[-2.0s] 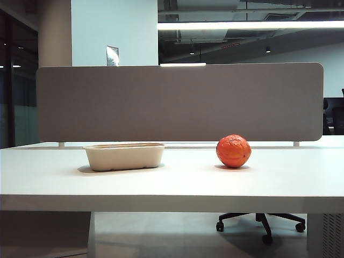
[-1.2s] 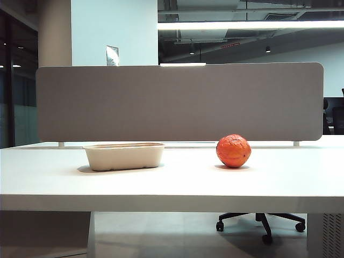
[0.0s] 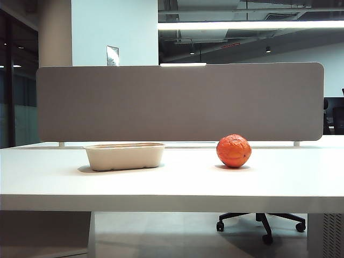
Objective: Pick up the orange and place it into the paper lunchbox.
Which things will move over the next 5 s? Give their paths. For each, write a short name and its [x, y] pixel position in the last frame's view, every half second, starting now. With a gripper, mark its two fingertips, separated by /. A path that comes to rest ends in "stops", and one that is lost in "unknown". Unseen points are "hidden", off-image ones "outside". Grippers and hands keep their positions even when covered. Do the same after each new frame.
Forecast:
wrinkled orange: [234, 151] [234, 151] [234, 151] [234, 151] [234, 151] [234, 151] [234, 151] [219, 138] [174, 102] [136, 104] [126, 128]
robot's left gripper: outside [45, 2]/[45, 2] outside outside outside outside outside outside [30, 14]/[30, 14] [33, 9]/[33, 9] [34, 7]/[34, 7]
robot's right gripper: outside outside [232, 41]/[256, 48] [208, 83]/[237, 88] [214, 111]/[242, 114] [213, 135]/[241, 137] [215, 144]/[243, 146] [218, 150]/[244, 151] [157, 75]/[180, 78] [119, 102]/[143, 104] [110, 119]/[135, 120]

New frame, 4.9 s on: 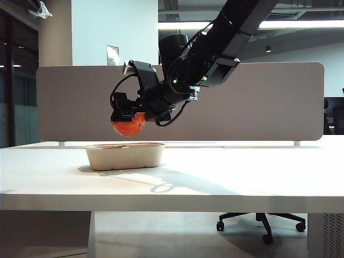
wrinkled orange: [128, 120] [119, 149] [113, 150] stops
robot's left gripper: [34, 8]/[34, 8] [35, 7]/[35, 7] [35, 8]/[35, 8] [37, 8]/[37, 8] outside [6, 17]/[6, 17] outside outside outside outside outside
robot's right gripper: [112, 117]/[136, 118] [106, 126]/[135, 128] [132, 80]/[137, 81] [151, 69]/[152, 69] outside outside [317, 29]/[323, 29] [319, 35]/[327, 36] stops

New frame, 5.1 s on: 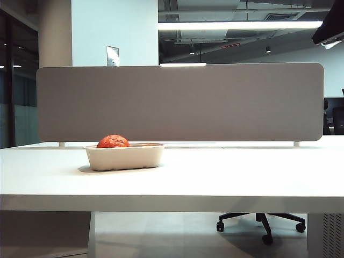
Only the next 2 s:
robot's right gripper: [319, 35]/[326, 36] outside outside outside outside

